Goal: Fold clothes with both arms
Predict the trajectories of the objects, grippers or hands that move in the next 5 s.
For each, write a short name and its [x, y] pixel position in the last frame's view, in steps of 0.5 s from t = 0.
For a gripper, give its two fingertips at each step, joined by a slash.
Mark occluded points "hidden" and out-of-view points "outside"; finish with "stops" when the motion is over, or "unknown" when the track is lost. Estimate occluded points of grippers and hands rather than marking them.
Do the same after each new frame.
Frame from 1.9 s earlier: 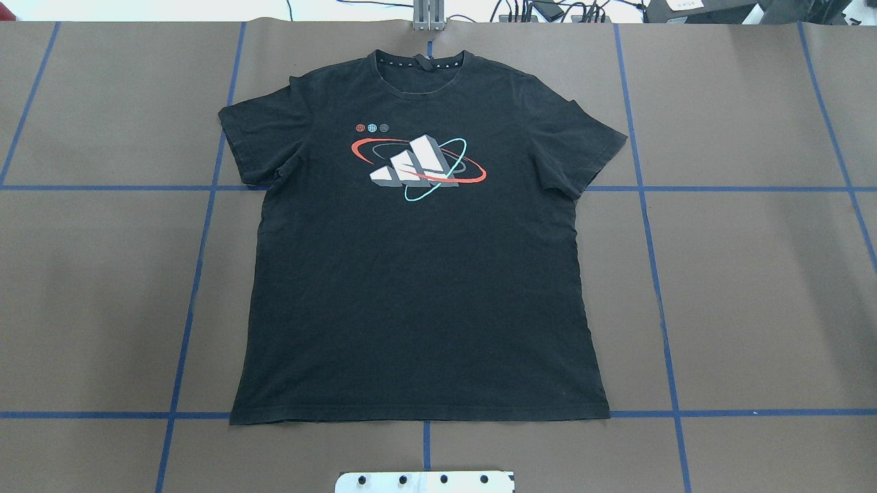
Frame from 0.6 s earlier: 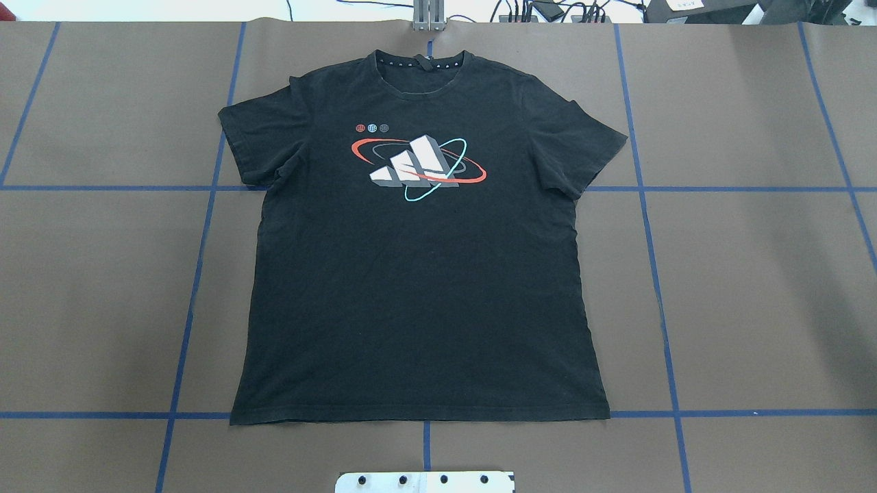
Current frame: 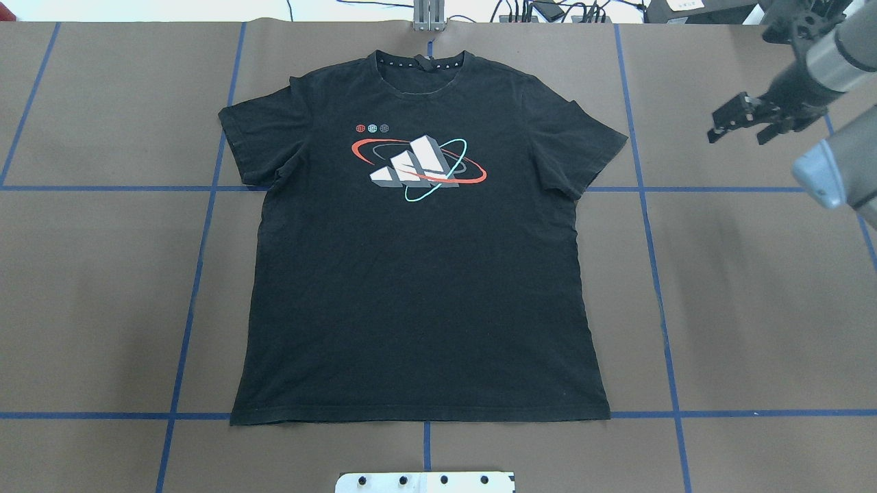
robot's left gripper: outside outside outside outside outside outside outside outside outside [69, 79]/[109, 91] [139, 77]/[178, 90]
robot's right gripper: [712, 140]/[758, 141] [622, 125]/[662, 128] [606, 128]/[642, 132] [605, 134]/[638, 138] [613, 139]/[624, 140] [610, 129]/[610, 129] [551, 136]/[552, 136] [507, 134]/[508, 134] [492, 131]/[501, 134] [463, 113]/[504, 127] [479, 122]/[522, 141]

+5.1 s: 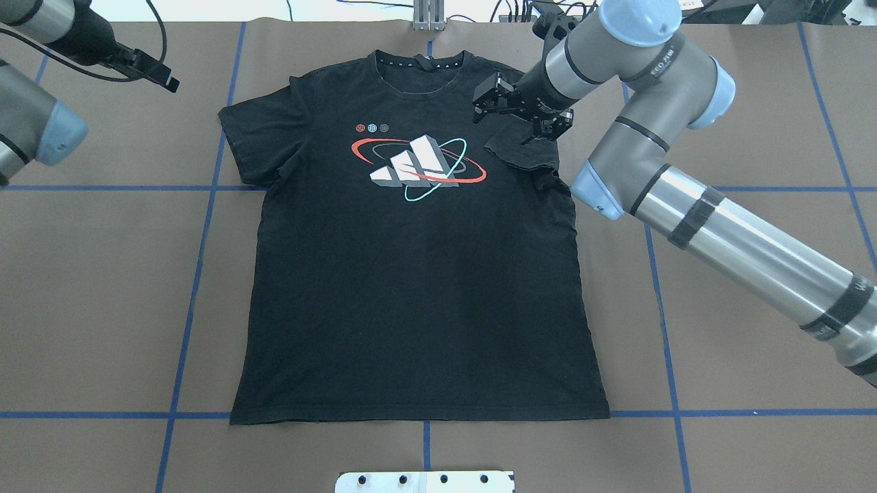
robot's left gripper: [147, 82]/[185, 94] [187, 90]/[221, 101] [199, 100]/[226, 109] [211, 103]/[234, 111] [214, 108]/[235, 115] [221, 112]/[231, 116] [240, 92]/[240, 92] [298, 88]/[298, 88] [328, 97]/[328, 97] [319, 93]/[343, 92] [305, 96]/[345, 89]
robot's right gripper: [484, 125]/[527, 145] [490, 127]/[533, 146] [497, 130]/[540, 149] [498, 131]/[541, 150] [498, 132]/[541, 151] [496, 133]/[539, 152] [493, 135]/[536, 153] [488, 140]/[531, 157] [487, 142]/[530, 159] [487, 140]/[530, 158] [523, 199]/[564, 221]

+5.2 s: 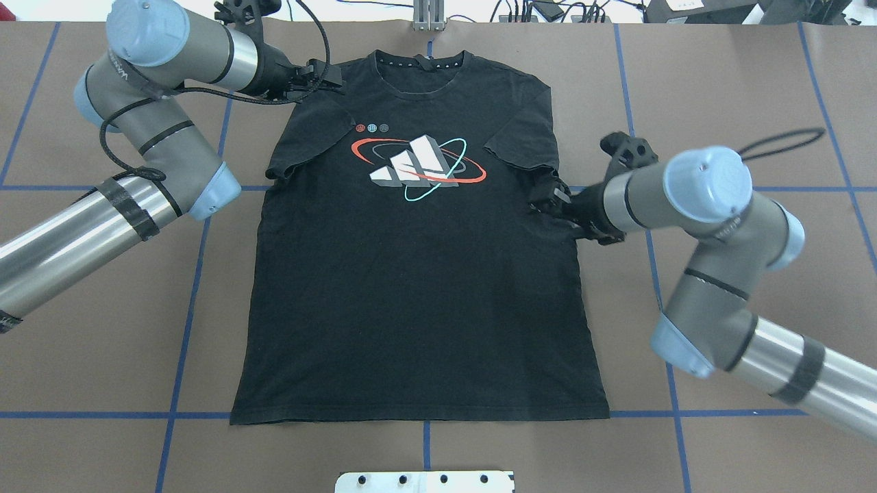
robot's left gripper: [304, 99]/[345, 91] [309, 94]/[350, 85] [311, 91]/[352, 82] [311, 93]/[353, 84] [314, 97]/[355, 87] [307, 138]/[347, 124] [268, 257]/[307, 241] [218, 350]/[263, 334] [229, 413]/[271, 397] [239, 434]/[273, 421] [234, 435]/[268, 423]
robot's right gripper: [559, 252]/[600, 275] [580, 340]/[621, 369] [578, 382]/[619, 411] [581, 400]/[616, 423] [595, 416]/[599, 419] [611, 425]/[612, 426] [611, 435]/[613, 436] stops

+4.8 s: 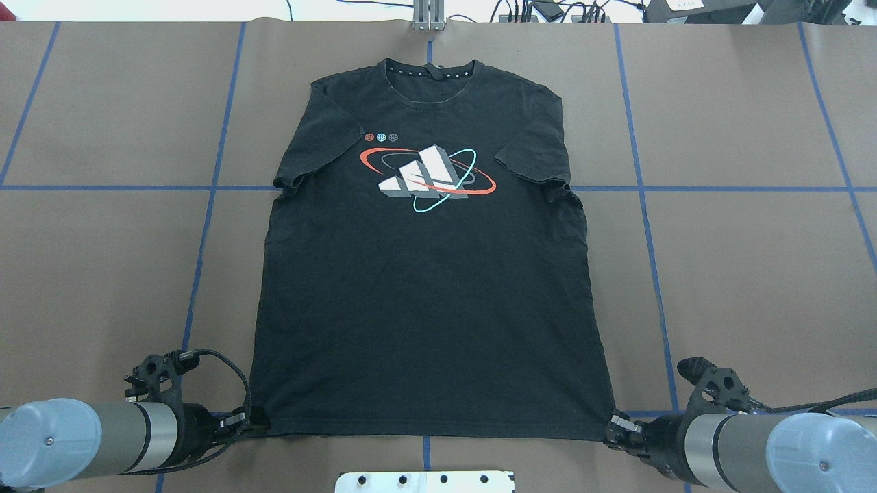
black printed t-shirt: [428, 260] [428, 260] [429, 269] [431, 279] [431, 266] [429, 242] [433, 197] [432, 184] [429, 180] [423, 178] [419, 175]
robot's left gripper: [236, 435]/[269, 423] [235, 435]/[267, 423] [254, 428]/[255, 428] [245, 446]/[246, 446] [255, 404]/[256, 403] [275, 262]/[276, 261] [262, 168]/[263, 167] [258, 128]/[259, 128] [270, 115]/[271, 115] stops
robot's right gripper: [609, 439]/[610, 440] [608, 439]/[609, 440] [607, 438]/[608, 439] [615, 440]/[616, 440] [632, 414]/[633, 415] [589, 274]/[590, 275] [613, 190]/[614, 191] [617, 153]/[618, 154] [595, 134]/[597, 135] [581, 130]/[582, 130] [566, 123]/[567, 123]

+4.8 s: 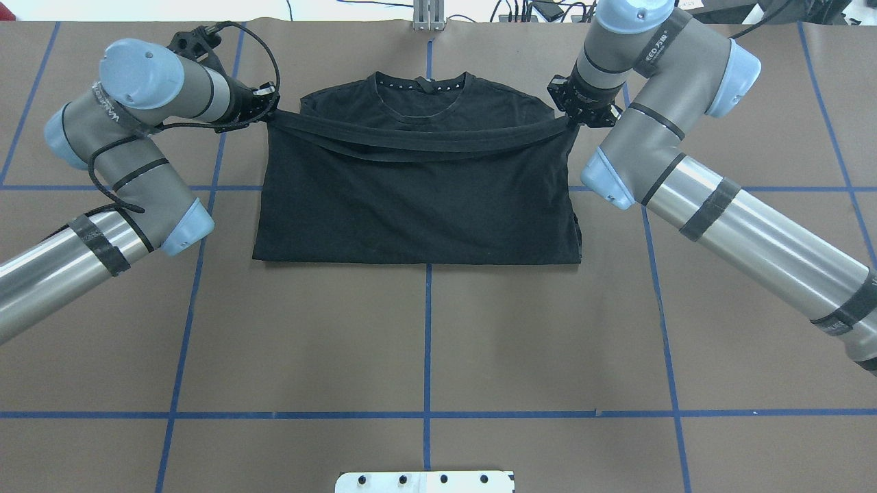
black printed t-shirt: [419, 175] [419, 175] [419, 174] [419, 174] [419, 174] [419, 174] [419, 174] [427, 181] [445, 200] [463, 219] [500, 291]
robot's left gripper: [270, 117]/[271, 116] [268, 118]/[274, 114] [266, 119]/[278, 112] [261, 120]/[284, 107] [262, 119]/[285, 105] [260, 117]/[284, 103] [258, 115]/[282, 102] [259, 115]/[282, 101] [259, 115]/[282, 101] [264, 111]/[288, 97] [269, 159]/[294, 146]
robot's right gripper: [572, 126]/[573, 126] [559, 118]/[560, 119] [557, 116]/[558, 117] [543, 106]/[573, 125] [557, 164]/[593, 197] [556, 215]/[592, 245] [560, 227]/[589, 251] [571, 242]/[573, 243] [578, 249]/[578, 249] [615, 345]/[615, 345] [607, 461]/[608, 462]

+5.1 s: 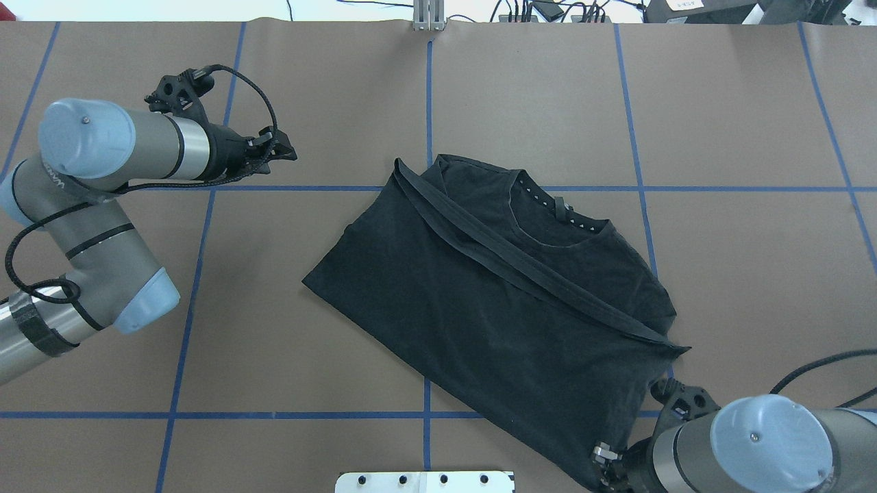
black printed t-shirt: [508, 310] [508, 316] [507, 317] [506, 318] [493, 301] [475, 276] [457, 251] [445, 226] stops
robot's left gripper: [270, 166]/[295, 154] [290, 223]/[316, 210] [298, 277]/[326, 266] [303, 292]/[328, 282] [318, 285]/[319, 285] [312, 220]/[313, 220] [331, 109]/[332, 109] [359, 74]/[361, 73] [346, 61]/[367, 56] [291, 83]/[332, 74] [258, 114]/[298, 106]
robot's right gripper: [606, 479]/[607, 479] [592, 445]/[616, 463] [583, 347]/[630, 387] [574, 331]/[622, 370] [574, 331]/[622, 370] [575, 328]/[621, 368] [576, 313]/[622, 353] [558, 297]/[603, 338] [530, 287]/[573, 327] [506, 315]/[554, 338] [501, 356]/[542, 345]

